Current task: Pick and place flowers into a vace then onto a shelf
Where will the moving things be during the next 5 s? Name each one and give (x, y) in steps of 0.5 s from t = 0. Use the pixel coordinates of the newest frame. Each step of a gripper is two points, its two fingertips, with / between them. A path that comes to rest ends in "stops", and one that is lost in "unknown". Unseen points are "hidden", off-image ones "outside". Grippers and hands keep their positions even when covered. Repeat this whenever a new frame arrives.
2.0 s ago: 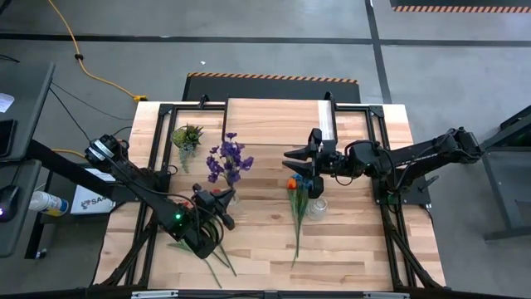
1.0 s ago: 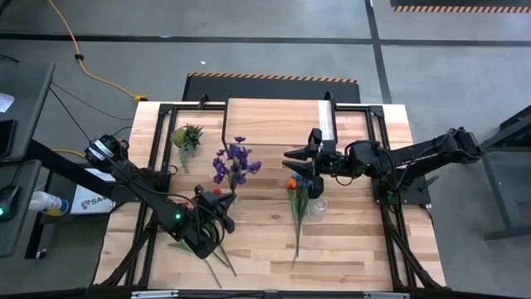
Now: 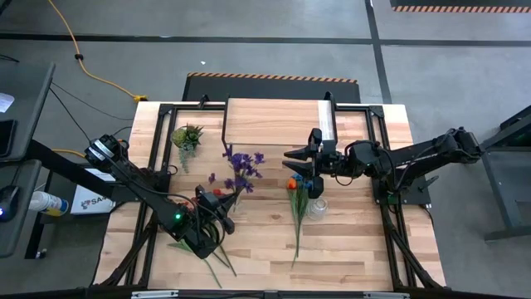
robot's left gripper: (234, 194)/(237, 197) (232, 198)/(235, 202) (227, 205)/(230, 209) (220, 221)/(222, 226) (220, 231)/(221, 237) (219, 244)/(220, 250) (219, 248)/(219, 255) (218, 244)/(219, 250) (214, 258)/(213, 264) (198, 263)/(197, 269) (197, 262)/(196, 268)
robot's right gripper: (281, 161)/(281, 154) (281, 161)/(281, 155) (281, 161)/(281, 155) (284, 157)/(285, 150) (315, 163)/(313, 156) (332, 213)/(325, 207) (308, 257)/(307, 249) (300, 275)/(302, 269) (278, 254)/(282, 249) (282, 245)/(287, 241) (288, 241)/(293, 237)

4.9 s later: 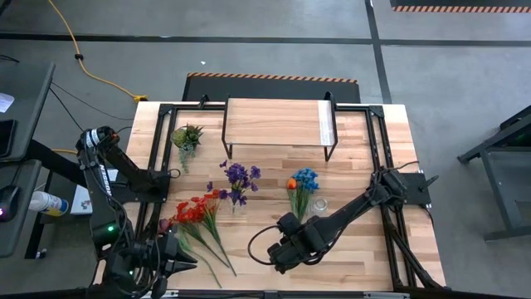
robot's right gripper: (288, 241)/(293, 237) (290, 249)/(295, 246) (292, 257)/(297, 253) (290, 245)/(294, 243) (290, 241)/(295, 237) (292, 236)/(297, 233) (291, 234)/(296, 231) (290, 229)/(294, 226) (291, 230)/(295, 227) (294, 234)/(298, 230) (294, 236)/(298, 232)

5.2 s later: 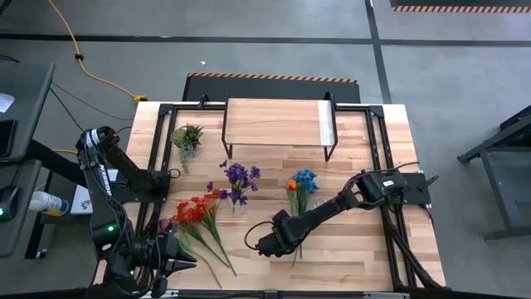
orange tulip: (295, 216) (288, 219) (285, 223) (286, 225) (278, 219) (271, 206) (270, 175) (279, 142) (293, 108) (292, 122) (305, 139)
robot's right gripper: (292, 237)/(297, 234) (292, 239)/(293, 239) (293, 242)/(294, 242) (294, 241)/(294, 241) (287, 234)/(287, 234) (283, 222)/(283, 222) (281, 193)/(281, 193) (287, 160)/(287, 160) (305, 136)/(305, 136) (307, 145)/(307, 145) (318, 163)/(318, 163)

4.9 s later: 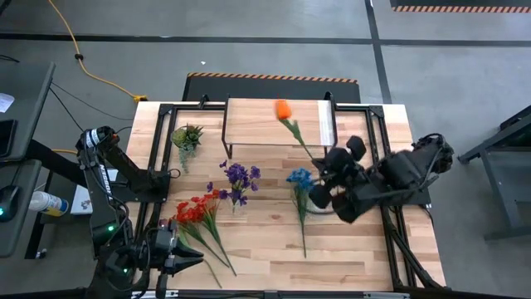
orange tulip: (300, 139) (328, 142) (334, 146) (345, 172) (377, 188) (398, 195) (407, 195) (310, 189) (238, 227) (216, 249) (211, 247)
robot's left gripper: (203, 256)/(203, 262) (204, 253)/(203, 260) (204, 247)/(204, 254) (204, 243)/(204, 249) (207, 240)/(207, 246) (222, 238)/(222, 244) (222, 238)/(222, 244) (223, 242)/(223, 249) (221, 242)/(221, 249) (221, 243)/(221, 251) (221, 248)/(220, 256)
robot's right gripper: (313, 159)/(313, 159) (331, 163)/(331, 163) (332, 166)/(332, 166) (326, 198)/(326, 198) (357, 218)/(357, 218) (380, 227)/(380, 227) (365, 216)/(365, 216) (300, 211)/(300, 211) (253, 237)/(253, 237) (232, 258)/(232, 258) (229, 250)/(229, 250)

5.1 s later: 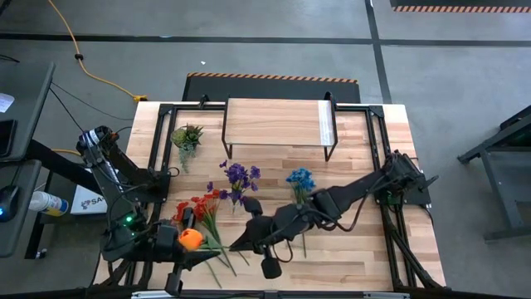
robot's left gripper: (221, 248)/(220, 256) (221, 248)/(220, 256) (222, 245)/(221, 253) (222, 241)/(222, 249) (223, 239)/(222, 246) (234, 237)/(234, 245) (226, 245)/(226, 253) (227, 244)/(226, 252) stops

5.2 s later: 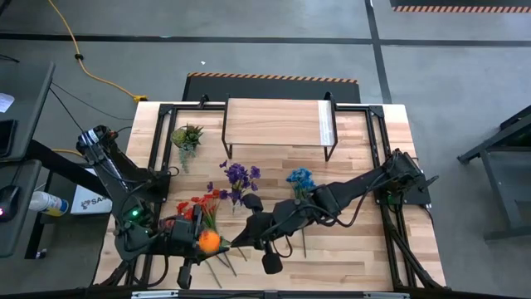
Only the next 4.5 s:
orange tulip: (219, 244) (214, 239) (211, 235) stops
robot's left gripper: (230, 244)/(229, 252) (230, 246)/(229, 254) (230, 242)/(230, 250) (233, 248)/(231, 255) (231, 249)/(226, 266) (218, 235)/(216, 252) (227, 227)/(226, 244) stops

